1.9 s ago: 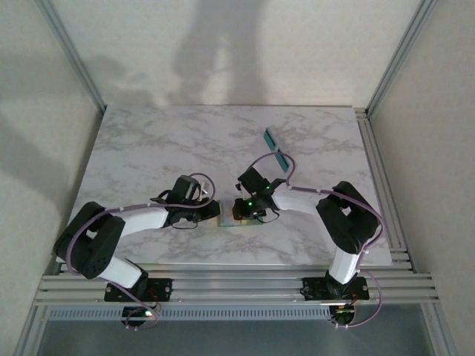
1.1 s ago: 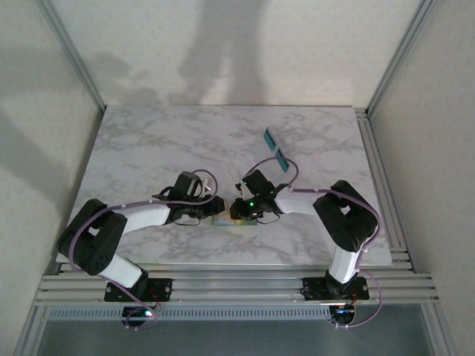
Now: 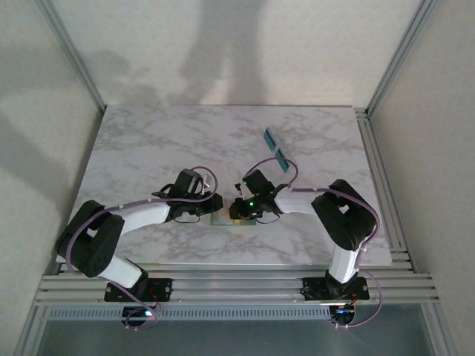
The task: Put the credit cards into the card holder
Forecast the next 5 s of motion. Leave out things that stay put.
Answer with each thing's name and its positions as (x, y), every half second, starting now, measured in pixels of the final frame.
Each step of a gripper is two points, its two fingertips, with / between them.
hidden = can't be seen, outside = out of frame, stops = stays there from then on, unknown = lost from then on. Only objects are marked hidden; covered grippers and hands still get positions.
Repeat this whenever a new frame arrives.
pale card with dark stripe: (229, 211) (227, 211) (229, 210) (240, 210) (245, 211) stops
robot's left gripper: (217, 205)/(222, 204) (222, 206)/(223, 206) (226, 204)/(226, 204) (241, 208)/(249, 206) (240, 199)/(251, 198) (206, 192)/(218, 188) (200, 200)/(213, 196) (195, 198)/(209, 194) (194, 202)/(208, 197) stops
robot's right gripper: (230, 217)/(233, 217) (230, 216)/(233, 217) (242, 211)/(248, 212) (262, 200)/(268, 203) (282, 164)/(294, 168) (282, 154)/(302, 153) (275, 142)/(294, 139) (271, 137)/(289, 130) (275, 135)/(288, 128) (275, 135)/(286, 127) (276, 141)/(287, 133)

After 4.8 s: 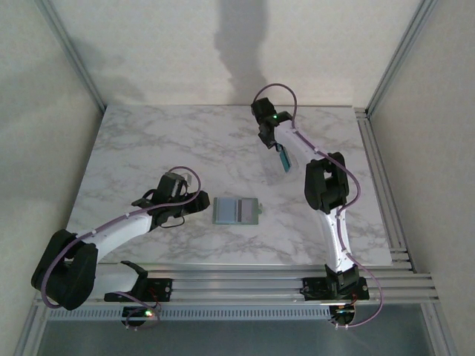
clear plastic card stand: (281, 151) (282, 151) (283, 151) (286, 151) (288, 151) (289, 151) stops
robot's left gripper: (192, 203)/(206, 199) (192, 203)/(206, 199) (192, 203)/(206, 199) (193, 203)/(206, 200) (193, 204)/(207, 201) (196, 205)/(209, 202) (197, 204)/(210, 201) (197, 204)/(210, 201) (197, 203)/(210, 200) (202, 201)/(214, 198) (209, 195)/(220, 192)
robot's right gripper: (273, 140)/(285, 132) (277, 138)/(286, 131) (280, 135)/(285, 131) (281, 134)/(283, 133) (279, 134)/(279, 134) (284, 134)/(284, 134) (285, 137)/(286, 137) (286, 141)/(287, 141) (286, 140)/(286, 140) (288, 131)/(288, 131) (279, 152)/(279, 152)

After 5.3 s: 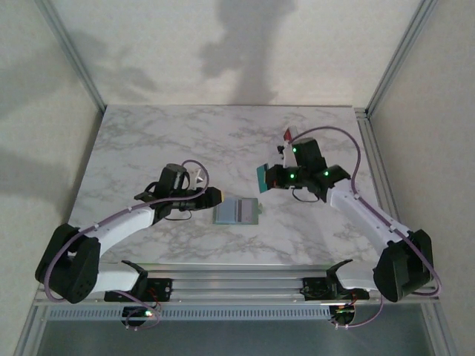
teal card with black stripe: (263, 178) (251, 178) (242, 176) (239, 181) (234, 205) (232, 209) stops
robot's left gripper: (213, 200)/(223, 197) (229, 187)/(232, 185) (235, 181)/(235, 181) (234, 182)/(234, 182) (230, 208)/(230, 208) (228, 212)/(228, 212) stops
robot's right gripper: (265, 178)/(265, 178) (254, 178)/(254, 178) (242, 178)/(242, 178) (241, 180)/(248, 183) (248, 207)/(261, 209) (255, 213)/(264, 213) stops

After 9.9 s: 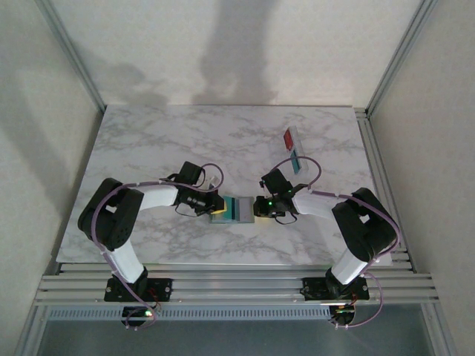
robot's left gripper: (225, 209)/(225, 209) (226, 208)/(226, 208) (228, 208)/(228, 208) (228, 212)/(228, 212) (229, 212)/(231, 211) (225, 209)/(234, 206) (211, 204)/(221, 200) (207, 207)/(212, 205) stops
robot's right gripper: (255, 212)/(258, 212) (256, 212)/(258, 212) (256, 212)/(258, 212) (255, 212)/(258, 212) (255, 212)/(258, 212) (251, 211)/(261, 211) (235, 212)/(256, 210) (218, 208)/(243, 205) (223, 209)/(248, 205) (225, 210)/(250, 205) (221, 212)/(244, 207)

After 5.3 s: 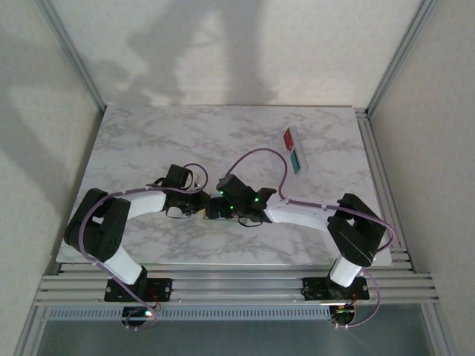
robot's left gripper: (209, 206)/(211, 205) (209, 206)/(212, 204) (209, 206)/(212, 204) (209, 206)/(212, 205) (209, 206)/(212, 205) (209, 206)/(211, 205) (207, 206)/(209, 205) (204, 209)/(206, 208) (201, 210)/(205, 208) (205, 185)/(213, 182) (209, 190)/(219, 186)
robot's right gripper: (210, 209)/(231, 207) (206, 214)/(225, 212) (206, 214)/(224, 209) (210, 215)/(228, 210) (213, 215)/(232, 210) (209, 208)/(230, 207) (207, 203)/(228, 203) (205, 205)/(225, 205) (212, 206)/(232, 206) (226, 187)/(247, 189) (247, 209)/(259, 210)

